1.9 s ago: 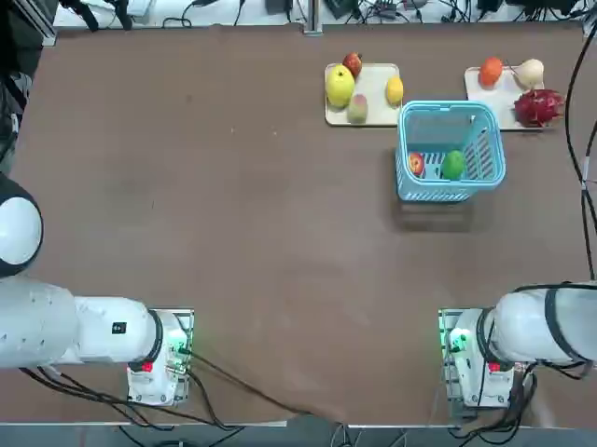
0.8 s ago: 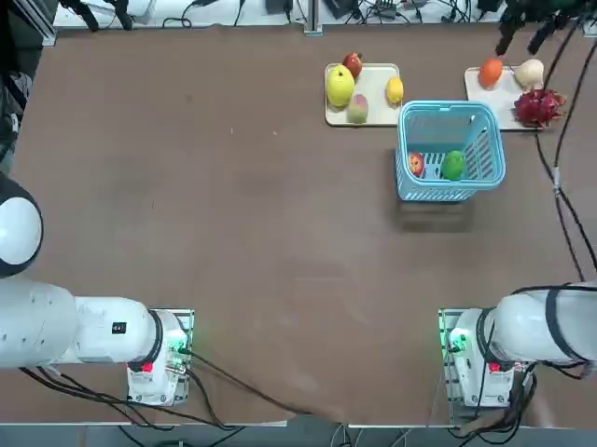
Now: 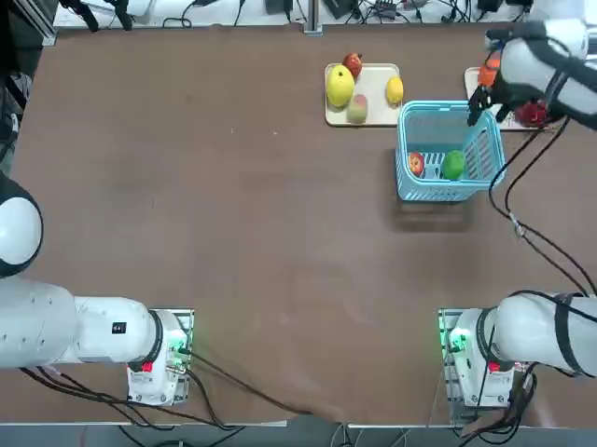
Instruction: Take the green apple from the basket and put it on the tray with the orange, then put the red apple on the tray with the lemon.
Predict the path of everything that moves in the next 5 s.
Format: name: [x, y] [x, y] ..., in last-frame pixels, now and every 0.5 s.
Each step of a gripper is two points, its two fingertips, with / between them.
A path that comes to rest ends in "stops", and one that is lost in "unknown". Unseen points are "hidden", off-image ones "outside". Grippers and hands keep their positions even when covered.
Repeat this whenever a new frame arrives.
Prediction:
green apple: [453, 165] [453, 165] [453, 165] [453, 165] [453, 165] [453, 166] [453, 167] [452, 168] [451, 167] [456, 160] [469, 142]
right gripper: [471, 124]/[499, 121] [462, 139]/[488, 139] [454, 150]/[480, 152] [448, 156]/[473, 159] [444, 163]/[468, 165] [442, 166]/[467, 169] [441, 169]/[465, 172] [441, 171]/[464, 173] [442, 170]/[462, 172] [446, 162]/[467, 163] [459, 142]/[481, 141]

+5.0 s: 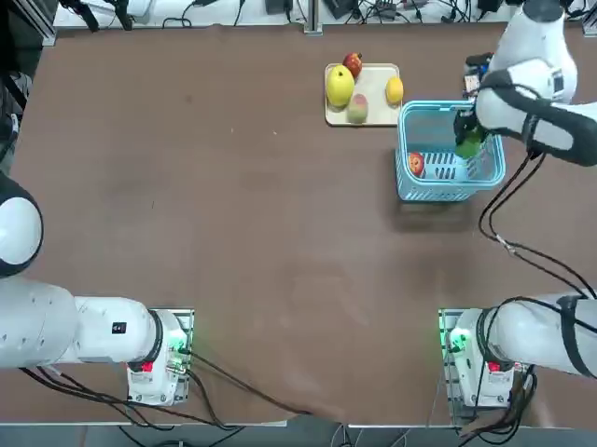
green apple: [469, 142] [485, 107] [497, 83] [497, 93] [497, 102] [496, 105] [496, 105] [495, 105] [495, 105] hidden hidden
right gripper: [459, 142]/[481, 141] [475, 107]/[498, 107] [488, 83]/[510, 84] [488, 93]/[509, 94] [488, 102]/[507, 103] [487, 98]/[511, 98] [491, 75]/[518, 74] [471, 80]/[500, 78] [446, 114]/[475, 115] [426, 137]/[451, 141] [416, 145]/[440, 150]

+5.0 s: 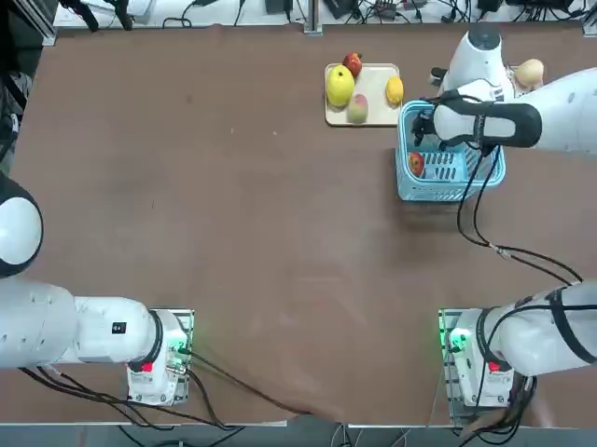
right gripper: [416, 145]/[440, 150] [413, 150]/[437, 155] [413, 151]/[436, 155] [411, 151]/[434, 156] [409, 153]/[432, 159] [409, 154]/[430, 161] [407, 156]/[427, 165] [407, 158]/[426, 167] stops

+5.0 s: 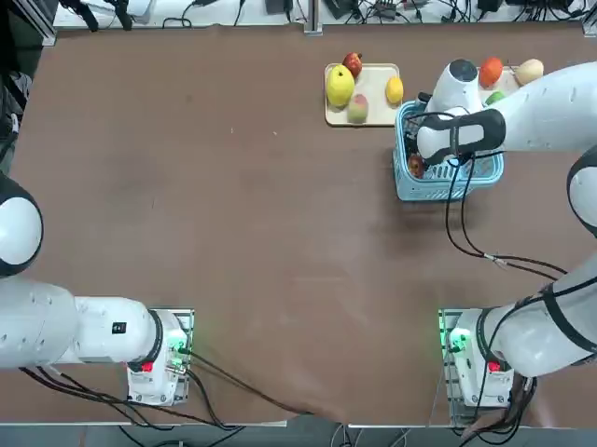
red apple: [415, 167] [418, 170] [424, 173] [442, 146] [448, 102] [423, 63] [402, 65] [381, 67] [378, 81] [376, 91] [376, 92]
right gripper: [407, 162]/[426, 170] [409, 164]/[428, 173] [413, 170]/[436, 174] [432, 137]/[457, 143] [437, 93]/[464, 101] [413, 53]/[437, 64] [394, 55]/[415, 68] [374, 57]/[392, 72] [371, 70]/[389, 85] [373, 75]/[391, 90] [389, 55]/[408, 69]

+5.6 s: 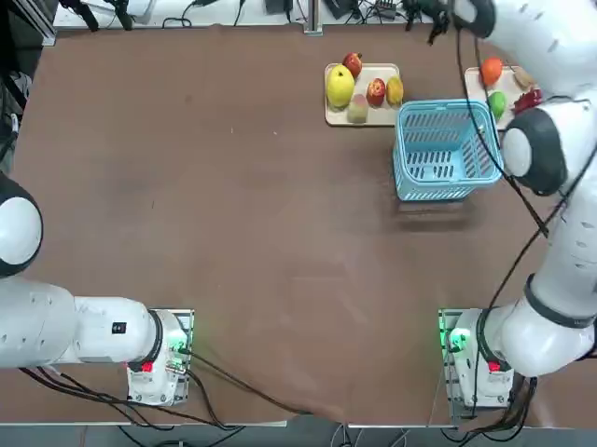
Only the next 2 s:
right gripper: [408, 30]/[430, 43] [444, 20]/[470, 28] [479, 11]/[510, 13] [511, 32]/[545, 29] [514, 37]/[549, 34]

